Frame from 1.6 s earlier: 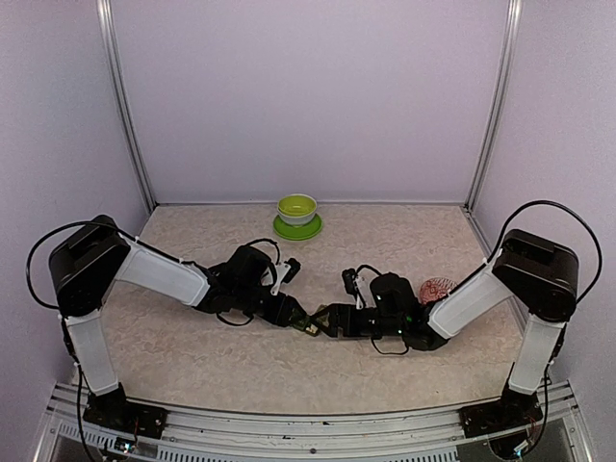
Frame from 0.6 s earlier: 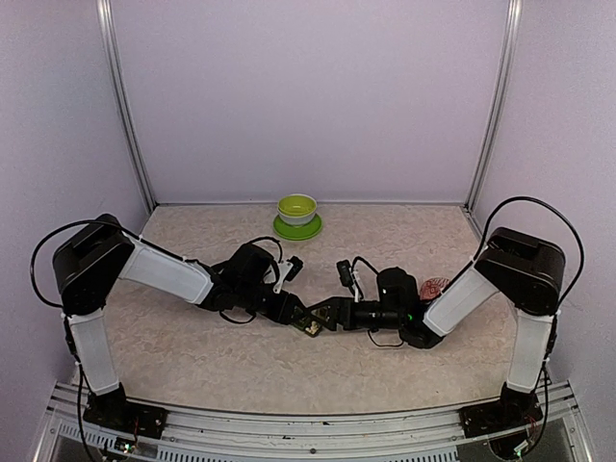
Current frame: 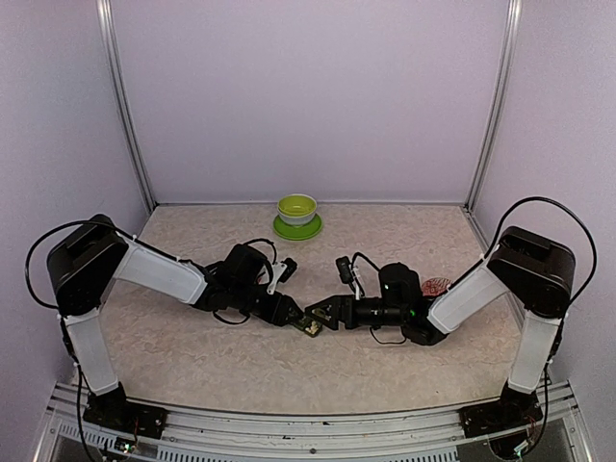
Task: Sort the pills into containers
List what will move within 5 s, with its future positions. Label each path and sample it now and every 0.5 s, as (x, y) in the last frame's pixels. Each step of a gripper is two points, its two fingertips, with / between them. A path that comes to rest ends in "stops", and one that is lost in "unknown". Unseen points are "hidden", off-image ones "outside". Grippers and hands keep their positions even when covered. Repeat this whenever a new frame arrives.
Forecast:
robot's left gripper: (287, 310)/(300, 316) (288, 311)/(301, 316) (289, 310)/(302, 316) (289, 310)/(302, 316) (289, 310)/(302, 316) (289, 310)/(302, 316) (290, 310)/(302, 316) (289, 310)/(302, 316) (282, 312)/(300, 320) (272, 305)/(296, 316) (266, 289)/(290, 301)
robot's right gripper: (307, 310)/(321, 309) (308, 313)/(318, 312) (310, 320)/(316, 319) (308, 324)/(311, 323) (308, 326)/(311, 326) (306, 328)/(308, 327) (304, 329)/(306, 329) (303, 331)/(308, 330) (300, 329)/(317, 315) (304, 347)/(331, 325) (300, 333)/(330, 312)

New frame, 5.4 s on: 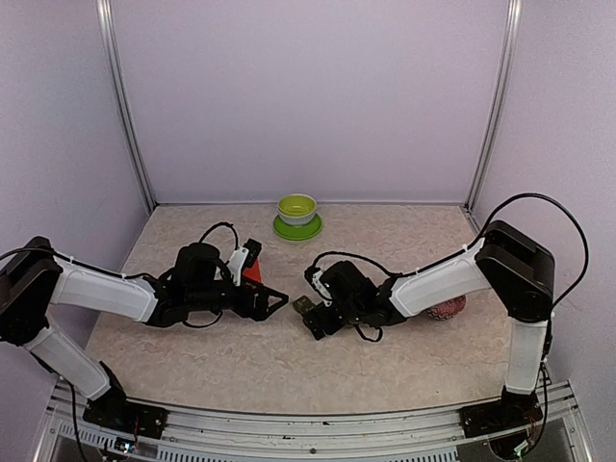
green three-compartment pill organizer: (310, 311) (320, 300) (325, 295) (329, 289) (331, 285) (329, 280) stops
robot's left gripper: (262, 287)/(287, 299) (261, 285)/(285, 297) (261, 285)/(285, 296) (260, 285)/(284, 296) (260, 285)/(284, 296) (259, 285)/(284, 295) (258, 284)/(283, 295) (253, 282)/(278, 293) (242, 267)/(268, 276) (205, 244)/(235, 246) (180, 240)/(212, 237)
robot's right gripper: (306, 322)/(336, 301) (319, 312)/(346, 290) (326, 307)/(352, 284) (334, 300)/(360, 277) (336, 295)/(362, 271) (331, 290)/(356, 267) (337, 288)/(362, 265) (346, 295)/(371, 272) (368, 277)/(399, 257) (415, 260)/(448, 250) (447, 250)/(480, 246)

